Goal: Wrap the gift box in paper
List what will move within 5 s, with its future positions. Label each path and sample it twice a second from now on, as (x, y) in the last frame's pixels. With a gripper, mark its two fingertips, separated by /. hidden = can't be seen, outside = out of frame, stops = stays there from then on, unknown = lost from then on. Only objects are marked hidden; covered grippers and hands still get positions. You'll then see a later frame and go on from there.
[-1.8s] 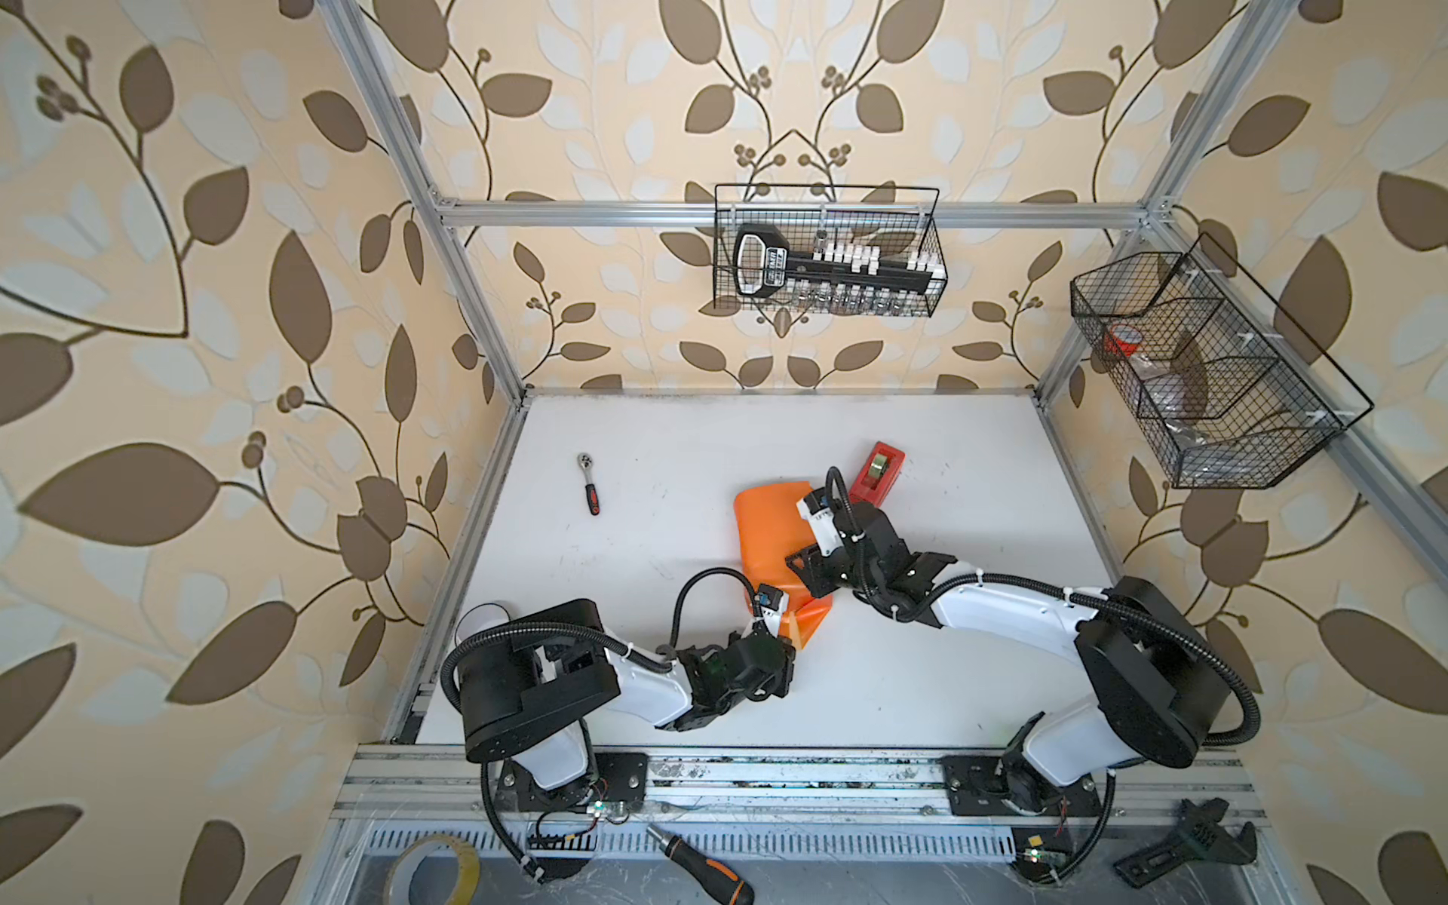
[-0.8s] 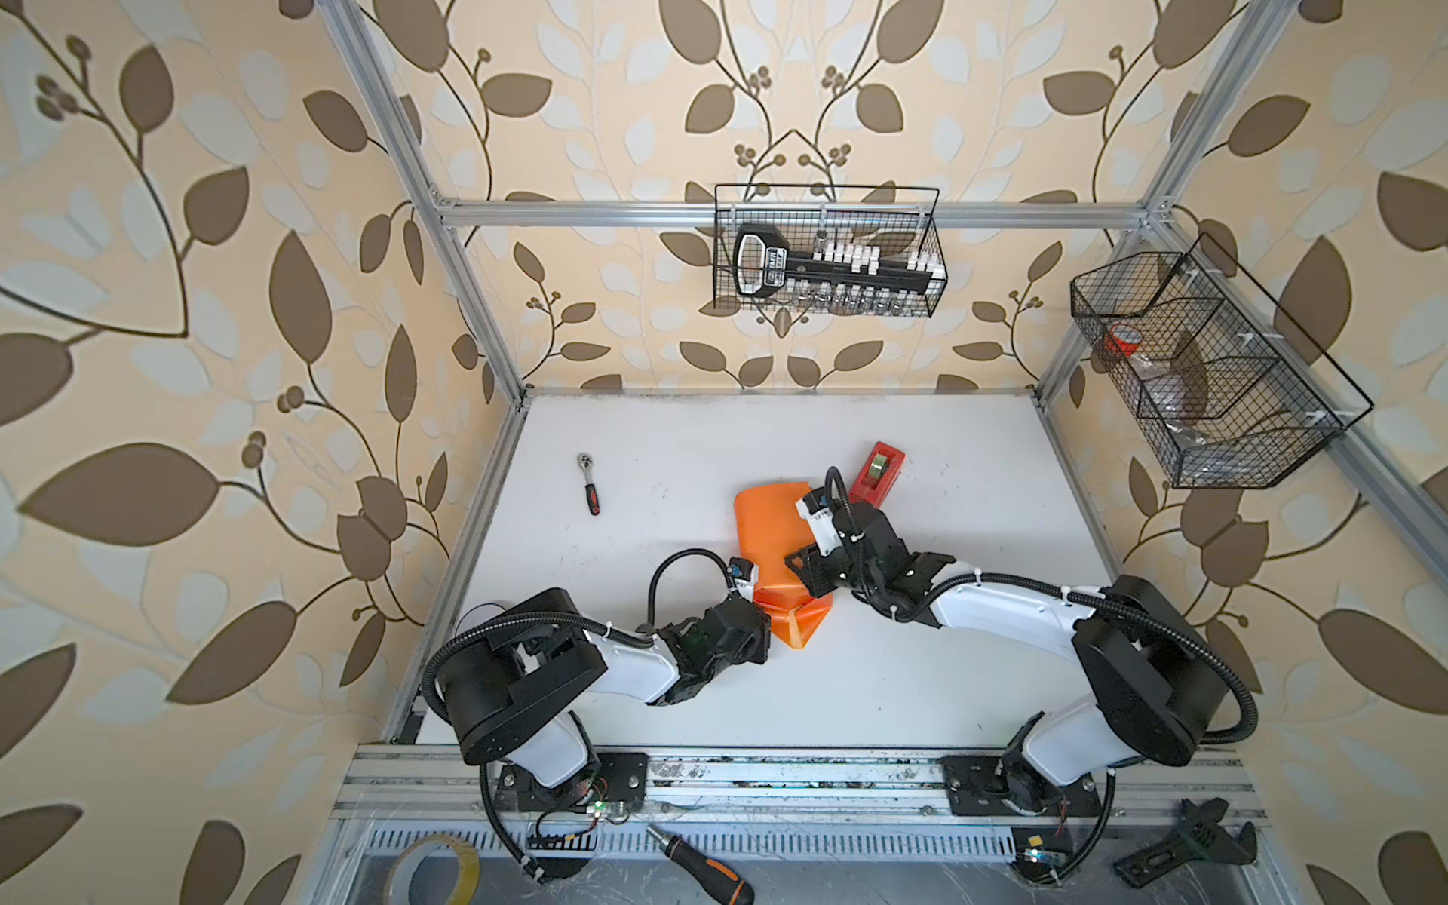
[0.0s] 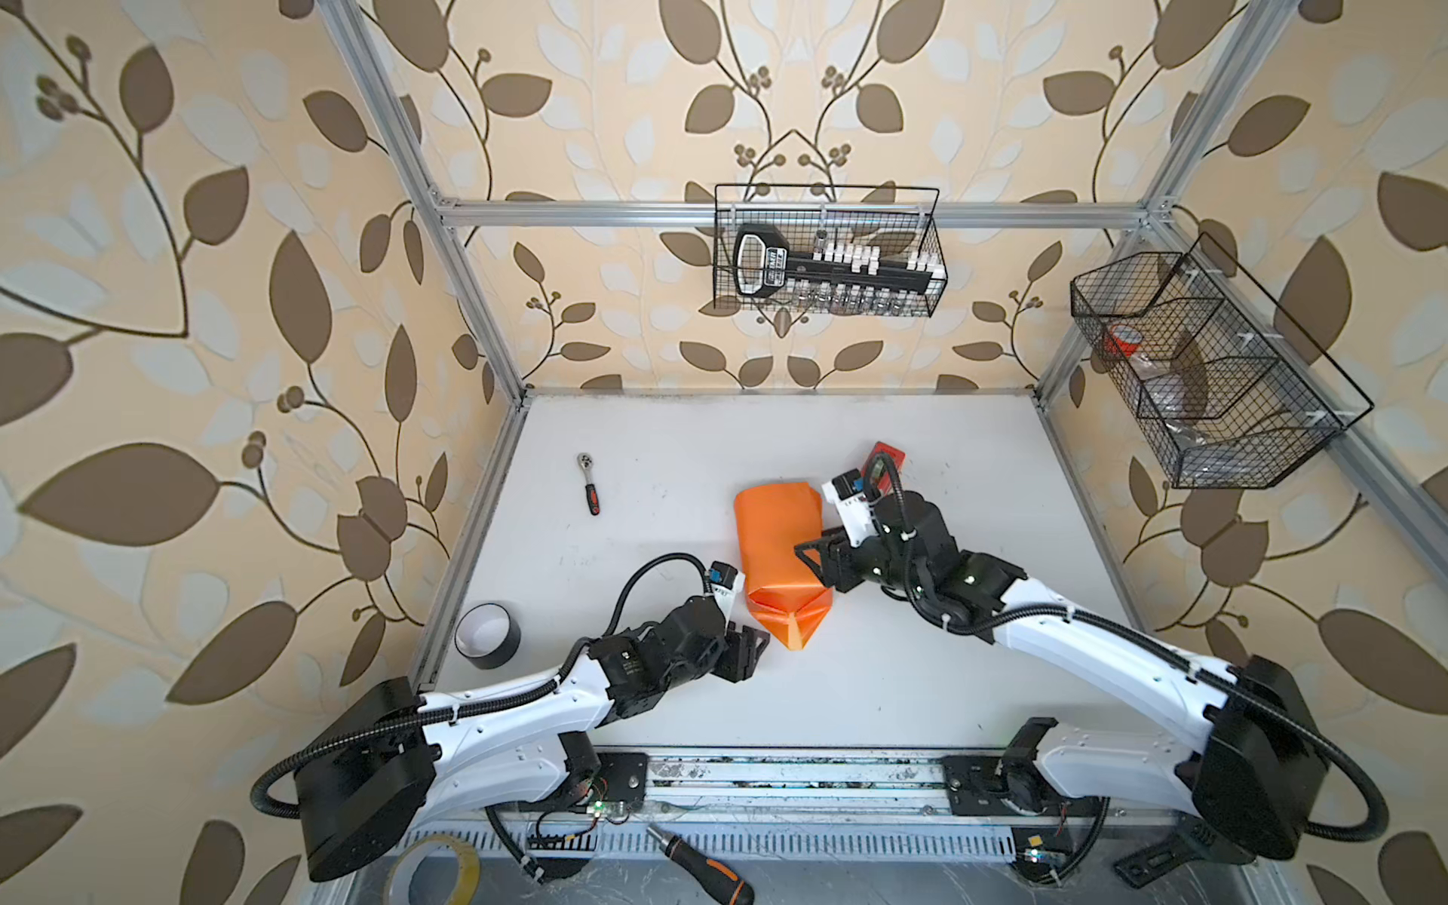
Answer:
left gripper: (760, 631)/(769, 638) (780, 627)/(787, 634) stops
right gripper: (794, 548)/(817, 577) (856, 591)/(863, 603) (870, 601)/(875, 608) (873, 602)/(877, 609) (873, 602)/(878, 609) (859, 614)/(863, 621) (842, 627)/(846, 636) (825, 640)/(829, 649) (812, 639)/(816, 649) (806, 626)/(810, 638) (806, 623)/(810, 634)

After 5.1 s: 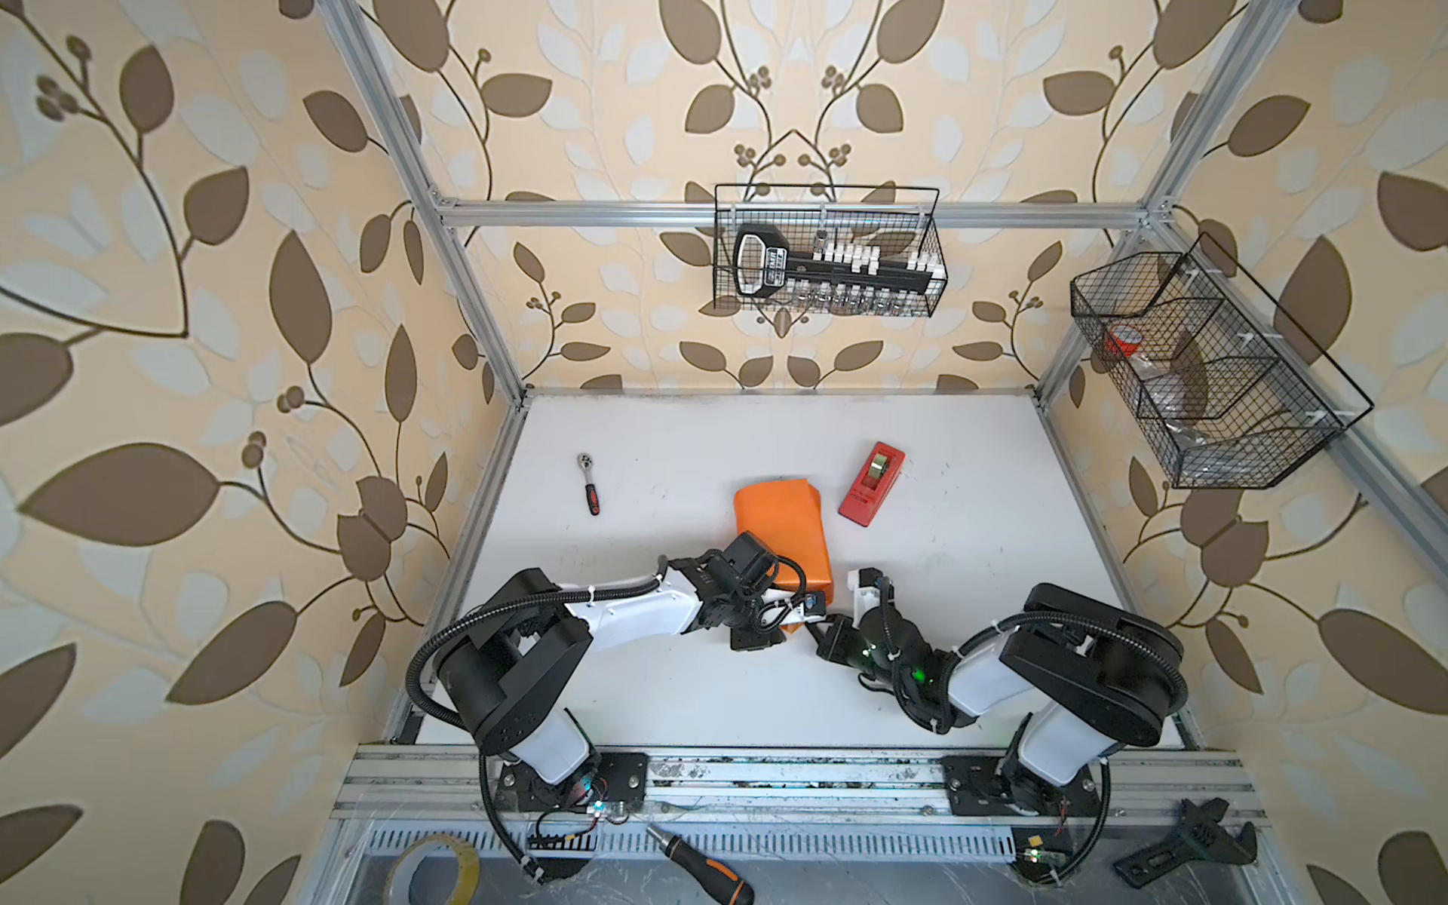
right gripper: (806, 622)/(810, 633) (806, 622)/(810, 633) (806, 622)/(810, 633) (826, 609)/(831, 620) (818, 575)/(830, 600) (812, 559)/(828, 591) (812, 559)/(828, 591) (812, 559)/(828, 591) (814, 560)/(830, 592) (817, 570)/(832, 601) (821, 586)/(835, 615)

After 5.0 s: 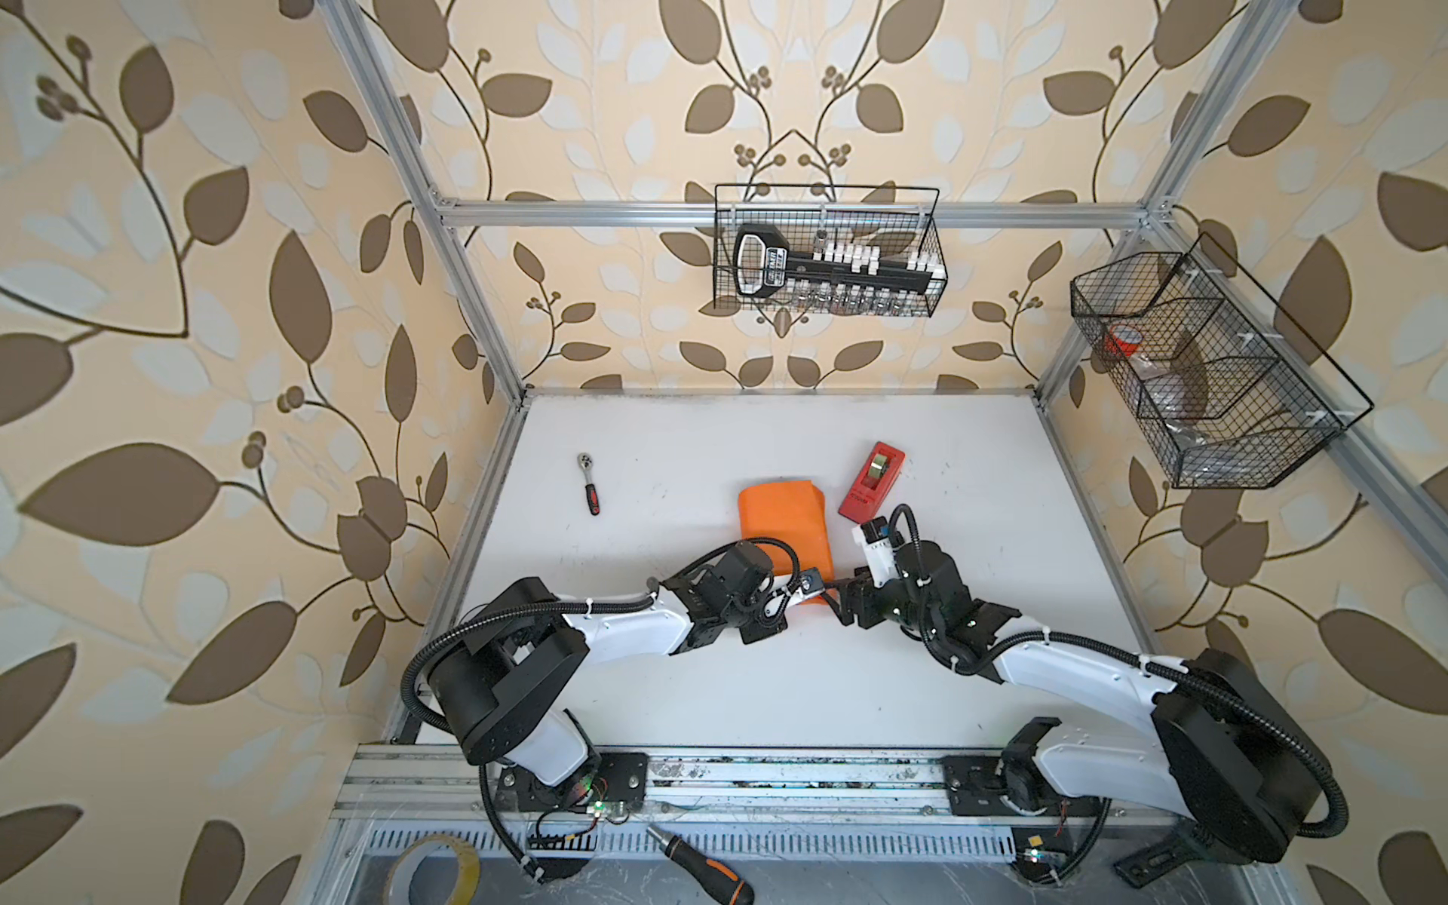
left gripper: (790, 611)/(785, 627) (790, 611)/(785, 627) (790, 609)/(785, 625) (788, 607)/(783, 624) (787, 601)/(783, 619) (789, 603)/(783, 621) (786, 599)/(779, 619) (782, 592)/(776, 612) stops

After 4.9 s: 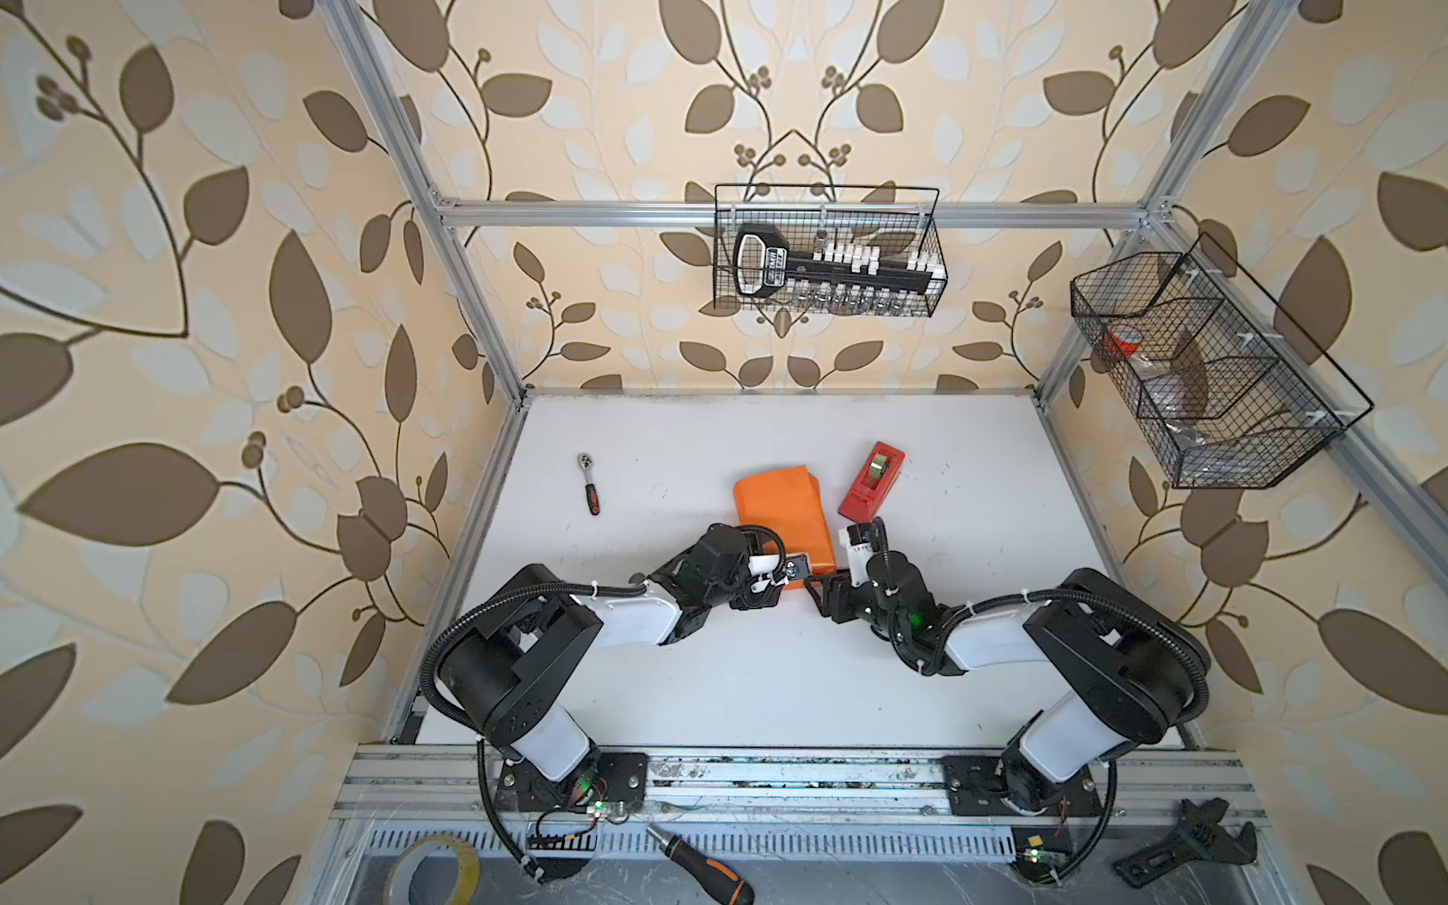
right gripper: (806, 581)/(819, 609) (806, 579)/(819, 606) (816, 569)/(829, 596) (859, 525)/(869, 552) (870, 477)/(872, 498) (868, 470)/(868, 487) (862, 476)/(863, 485) (862, 476)/(864, 483) (859, 472)/(861, 478) (855, 480)/(858, 486) (846, 498)/(848, 505)

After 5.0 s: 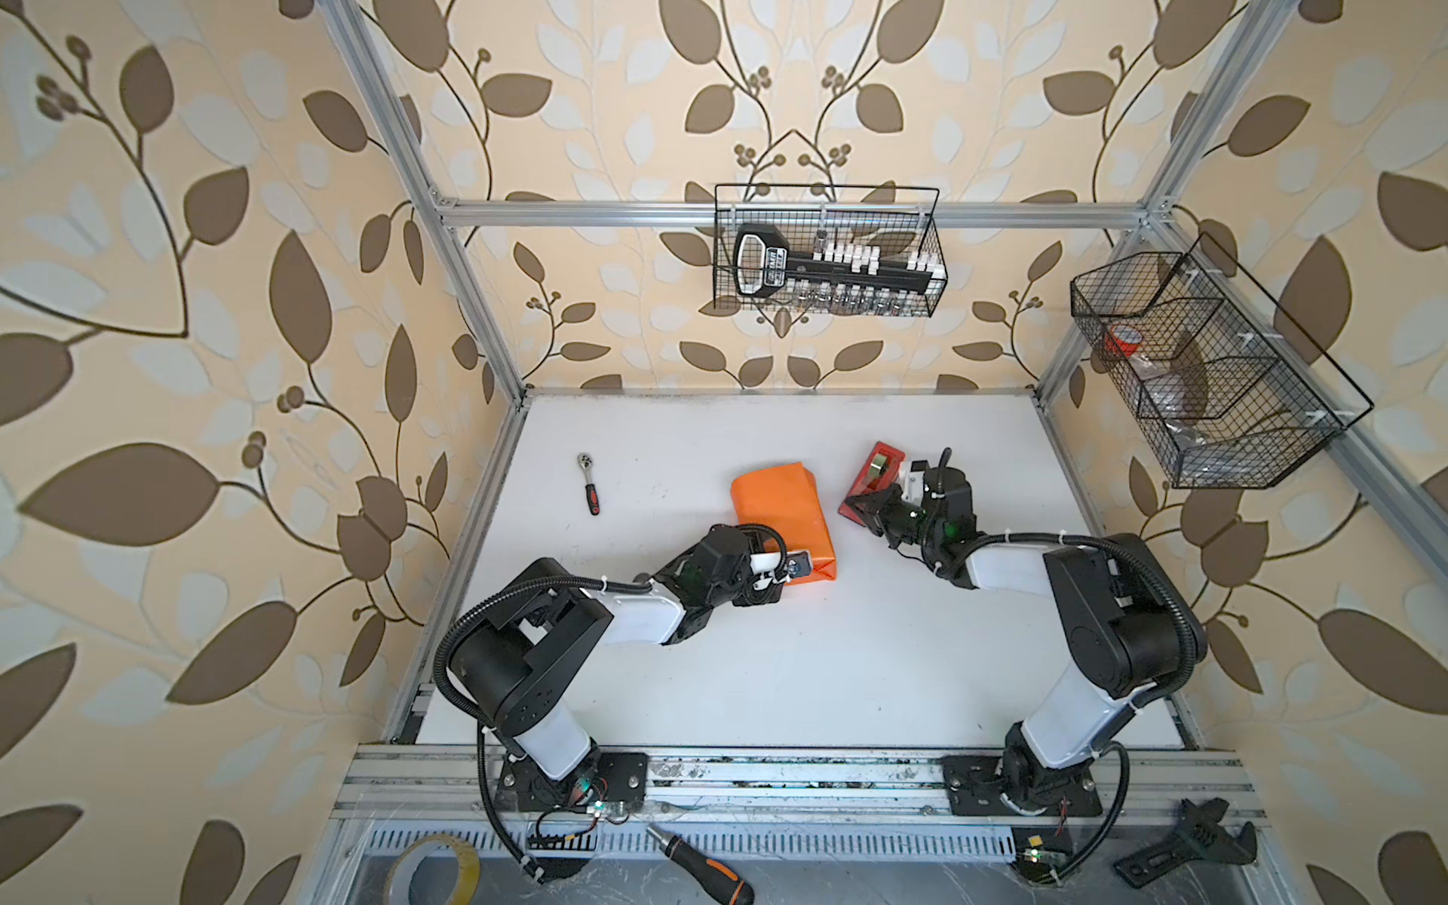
right gripper: (846, 498)/(848, 505) (851, 511)/(853, 518) (860, 529)/(862, 536) (848, 538)/(851, 545) (820, 560)/(822, 567) (792, 581)/(794, 588) (792, 578)/(794, 585) (794, 576)/(797, 583) stops

